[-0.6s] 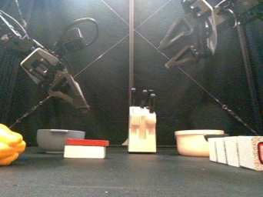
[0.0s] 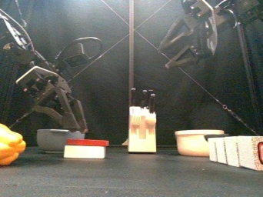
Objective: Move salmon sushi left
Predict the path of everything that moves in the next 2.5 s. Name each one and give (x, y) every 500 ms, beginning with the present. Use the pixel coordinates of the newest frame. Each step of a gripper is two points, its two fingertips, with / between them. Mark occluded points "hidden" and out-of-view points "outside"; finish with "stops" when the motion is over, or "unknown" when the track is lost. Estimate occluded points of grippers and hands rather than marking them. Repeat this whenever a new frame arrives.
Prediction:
salmon sushi with red top and white base: (86, 148) (85, 147) (84, 145) (79, 143) (64, 141) (49, 139)
left gripper: (73, 131)/(85, 132) (74, 138)/(84, 136) (75, 144)/(83, 141) (71, 148)/(78, 144) (54, 146)/(63, 141) (36, 144)/(48, 139)

